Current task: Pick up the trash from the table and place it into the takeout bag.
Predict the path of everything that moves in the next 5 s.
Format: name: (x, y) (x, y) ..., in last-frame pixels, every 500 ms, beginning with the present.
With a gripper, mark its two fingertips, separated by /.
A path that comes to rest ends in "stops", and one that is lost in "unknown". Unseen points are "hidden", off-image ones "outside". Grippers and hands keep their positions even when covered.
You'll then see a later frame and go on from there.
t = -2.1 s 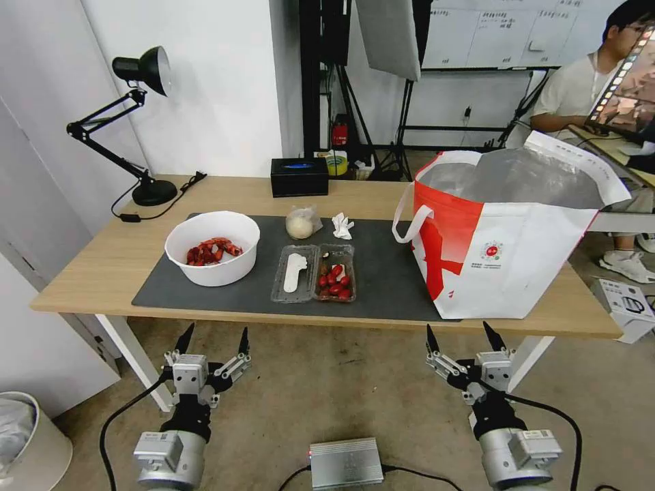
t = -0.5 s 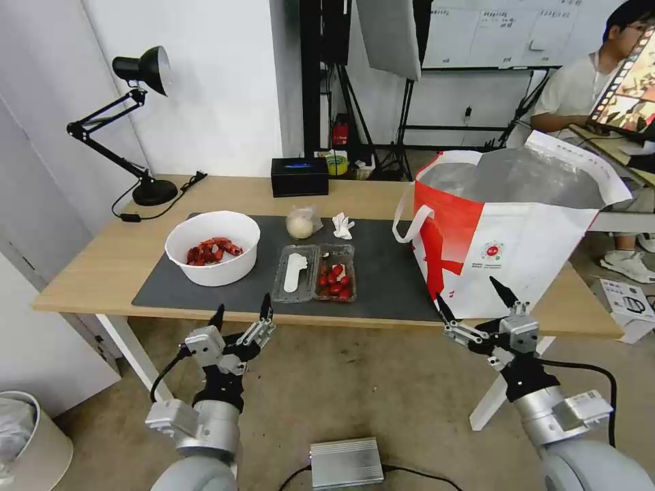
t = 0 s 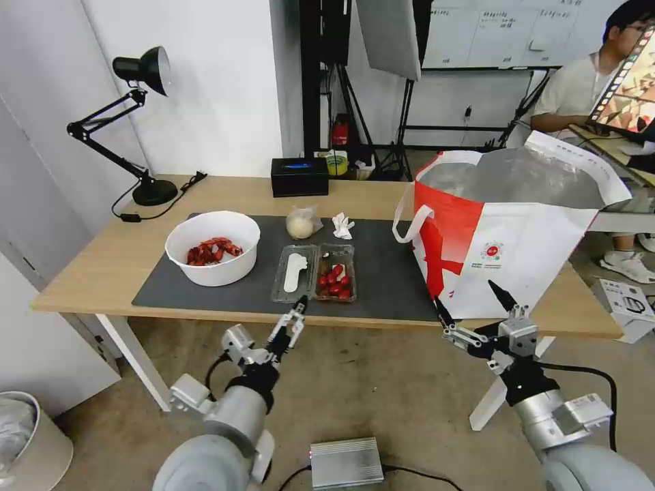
robot's left gripper: (284, 330)/(305, 297) (300, 328)/(317, 293) (305, 316)/(321, 282) (310, 307)/(328, 274) (305, 309)/(324, 276) (306, 308)/(324, 275) (305, 306)/(324, 273) (301, 304)/(318, 270) (299, 300)/(315, 265) (297, 288)/(312, 254) (294, 279)/(309, 244)
robot's right gripper: (490, 285)/(437, 300) (487, 291)/(433, 306) (489, 295)/(433, 309) (492, 299)/(436, 311) (495, 300)/(439, 312) (493, 302)/(437, 314) (494, 304)/(438, 315) (488, 307)/(433, 318) (483, 309)/(428, 320) stops

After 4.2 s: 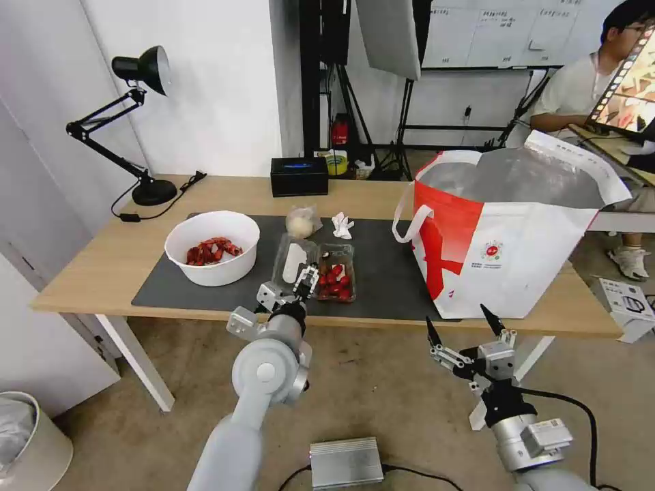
clear plastic clamshell box of tomatoes: (315, 270) (320, 270) (325, 270) (330, 270) stops
robot's left gripper: (300, 295)/(316, 261) (294, 285)/(310, 251) (295, 276)/(309, 241) (308, 271)/(323, 236) (331, 271)/(348, 237) (324, 257)/(349, 247) (331, 263)/(337, 265) (339, 282)/(340, 282) (338, 279)/(338, 279) (335, 280)/(335, 280) (330, 283)/(330, 283)
robot's right gripper: (482, 309)/(428, 320) (481, 310)/(427, 322) (481, 311)/(427, 323) (484, 312)/(430, 324) (492, 312)/(436, 323) (492, 311)/(436, 322) (492, 310)/(436, 321) (491, 311)/(436, 320) (480, 311)/(430, 315) (441, 299)/(416, 282) (417, 291)/(395, 271)

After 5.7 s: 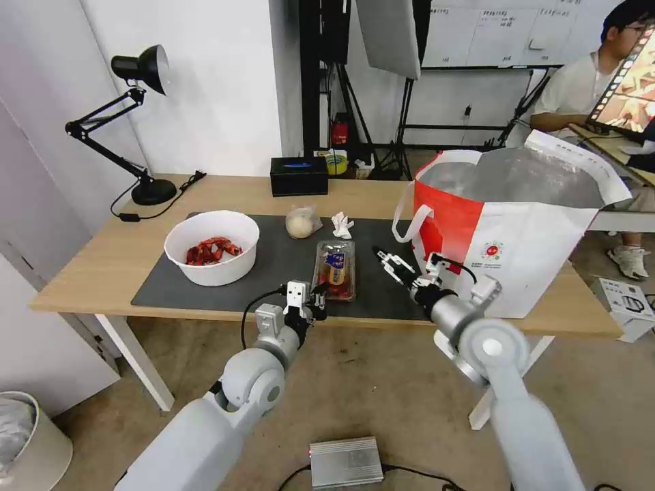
robot's left gripper: (326, 284)/(326, 284) (325, 285)/(325, 285) (322, 285)/(322, 285) (322, 284)/(322, 284) (322, 283)/(322, 283) (323, 285)/(323, 285) (322, 284)/(322, 284) (322, 282)/(322, 282) (321, 280)/(321, 280) (304, 274)/(304, 274) (284, 283)/(296, 283)
robot's right gripper: (394, 269)/(372, 249) (379, 268)/(355, 247) (366, 268)/(341, 248) (353, 264)/(327, 244) (349, 266)/(322, 247) (347, 268)/(321, 249) (340, 266)/(323, 254) (334, 261)/(331, 258) (333, 261)/(333, 261) (334, 262)/(334, 262) (338, 257)/(338, 257)

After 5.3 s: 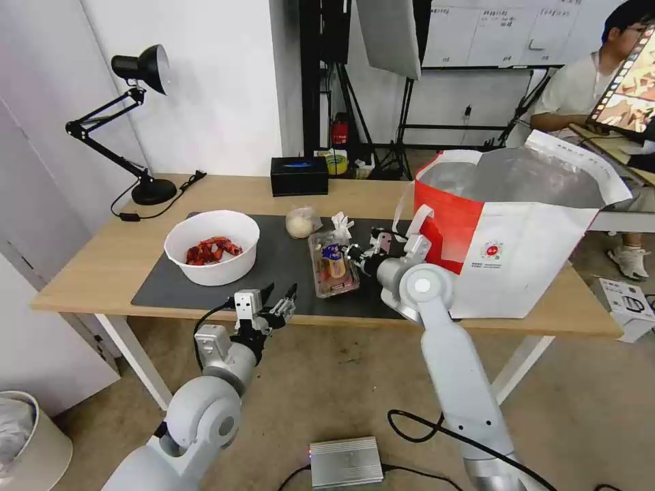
clear plastic clamshell box of tomatoes: (334, 264) (346, 238) (374, 200) (428, 163) (488, 132) (498, 136) (497, 149) hidden hidden hidden hidden
robot's left gripper: (271, 286)/(296, 285) (251, 293)/(293, 290) (252, 297)/(293, 294) (254, 302)/(295, 299) (259, 306)/(301, 303) (260, 307)/(302, 304) (262, 307)/(304, 304) (263, 308)/(305, 305) (263, 308)/(305, 305) (260, 303)/(302, 300) (248, 295)/(290, 295)
robot's right gripper: (340, 249)/(340, 248) (352, 219)/(352, 219) (385, 178)/(384, 178) (442, 139)/(441, 139) (513, 114)/(512, 113) (527, 118)/(527, 118) (521, 133)/(520, 133) (521, 146)/(507, 135) (524, 157)/(492, 129) (477, 151)/(442, 138) (436, 238)/(394, 252)

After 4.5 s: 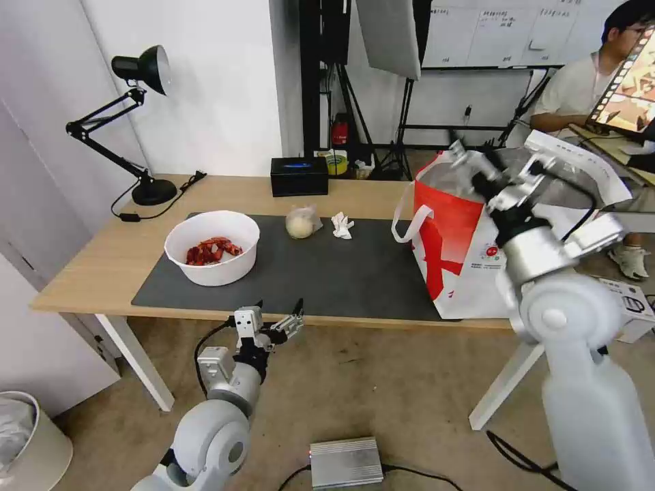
robot's left gripper: (260, 303)/(302, 300) (248, 295)/(290, 295) (226, 295)/(270, 296) (223, 304)/(267, 305) (220, 303)/(265, 305) (221, 301)/(265, 302) (221, 306)/(266, 307) (218, 305)/(263, 305) (218, 306)/(263, 306) (219, 307)/(265, 306) (225, 309)/(270, 309)
robot's right gripper: (477, 151)/(442, 138) (436, 238)/(394, 252) (445, 284)/(400, 297) (448, 316)/(402, 322) (442, 315)/(397, 321) (408, 278)/(368, 285) (374, 248)/(334, 253) (356, 229)/(317, 235) (357, 219)/(320, 224) (368, 216)/(332, 218) (374, 212)/(339, 213)

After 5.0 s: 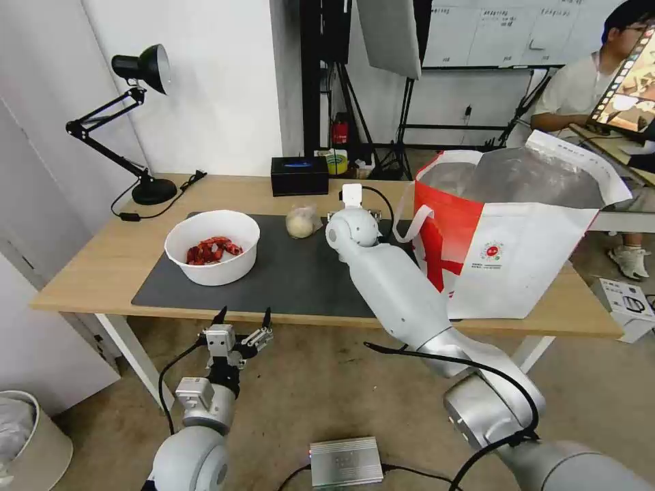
crumpled white tissue: hidden hidden hidden hidden hidden hidden (341, 212) (341, 205) (346, 190) (369, 154) (424, 125)
robot's left gripper: (225, 309)/(270, 309) (230, 311)/(275, 311) (233, 313)/(278, 313) (236, 313)/(281, 313) (240, 313)/(284, 313) (241, 313)/(286, 313) (241, 313)/(286, 313) (238, 313)/(283, 313) (232, 314)/(277, 313) (233, 316)/(278, 315) (238, 321)/(282, 320)
robot's right gripper: (374, 212)/(339, 213) (374, 215)/(339, 215) (370, 221)/(336, 221) (368, 224)/(335, 224) (362, 226)/(338, 226) (351, 229)/(347, 229) (342, 223)/(342, 223) (339, 213)/(339, 213) (344, 206)/(344, 206) (374, 161)/(374, 161) (431, 131)/(431, 131)

